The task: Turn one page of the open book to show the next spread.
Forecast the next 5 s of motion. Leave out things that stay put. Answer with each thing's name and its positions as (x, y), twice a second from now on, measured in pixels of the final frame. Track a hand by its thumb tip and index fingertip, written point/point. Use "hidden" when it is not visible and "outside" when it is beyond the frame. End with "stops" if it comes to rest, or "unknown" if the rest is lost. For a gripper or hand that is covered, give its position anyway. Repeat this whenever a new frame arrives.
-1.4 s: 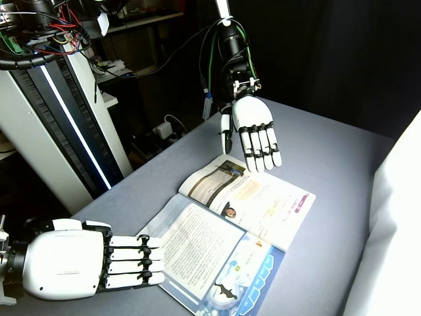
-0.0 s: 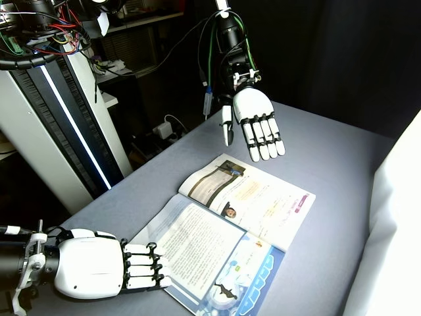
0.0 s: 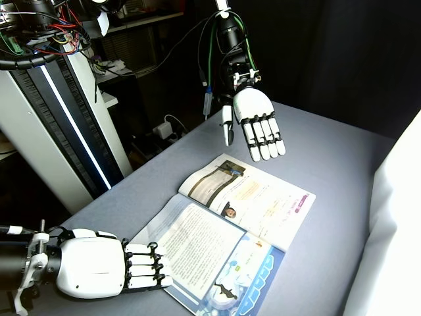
printed book page: (208, 257) (211, 253) (215, 250) (225, 236) (240, 214) (248, 202) (249, 197) (249, 195) (242, 199) (231, 208) (214, 240)
left white robot hand: (117, 238)/(166, 250) (125, 234)/(173, 246) (133, 231)/(181, 242) (150, 218)/(197, 227) (174, 201)/(217, 205) (194, 181)/(235, 181) (207, 156)/(253, 150) (194, 153)/(253, 141) (184, 150)/(248, 138) (151, 161)/(225, 153) (135, 190)/(198, 194)
right white robot hand: (228, 145)/(257, 161) (230, 144)/(259, 158) (232, 142)/(260, 155) (231, 139)/(263, 151) (230, 135)/(266, 145) (227, 128)/(267, 136) (223, 122)/(266, 125) (226, 116)/(271, 113) (227, 115)/(273, 109) (228, 117)/(272, 114) (227, 121)/(271, 121)

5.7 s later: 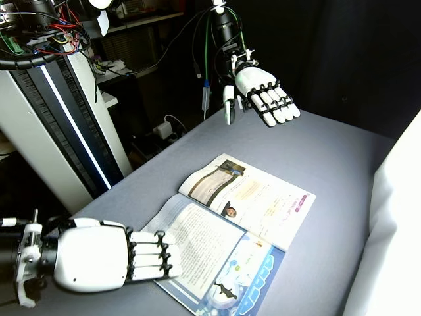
printed book page: (208, 257) (208, 256) (209, 255) (209, 255) (208, 257) (208, 257) (209, 256) (219, 248) (239, 221) (246, 206) (248, 196)
left white robot hand: (125, 227)/(174, 238) (121, 237)/(167, 252) (125, 240)/(169, 256) (123, 240)/(170, 256) (117, 241)/(165, 257) (113, 237)/(161, 254) (123, 231)/(169, 243) (134, 226)/(181, 236) (167, 205)/(213, 209) (185, 172)/(227, 167) (190, 137)/(229, 124)
right white robot hand: (229, 124)/(273, 126) (232, 126)/(276, 127) (230, 126)/(275, 127) (230, 126)/(275, 127) (231, 124)/(276, 125) (231, 124)/(276, 124) (232, 122)/(278, 121) (232, 122)/(277, 122) (232, 121)/(278, 119) (232, 119)/(278, 114) (235, 114)/(283, 105)

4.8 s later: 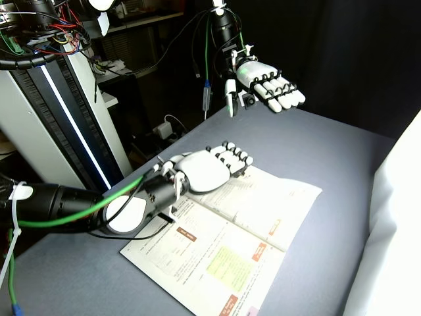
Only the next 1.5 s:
left white robot hand: (193, 155)/(234, 145) (186, 119)/(224, 103) (179, 120)/(233, 101) (157, 184)/(215, 186)
right white robot hand: (232, 117)/(279, 111) (237, 111)/(287, 99) (235, 111)/(285, 101) (231, 119)/(279, 114)

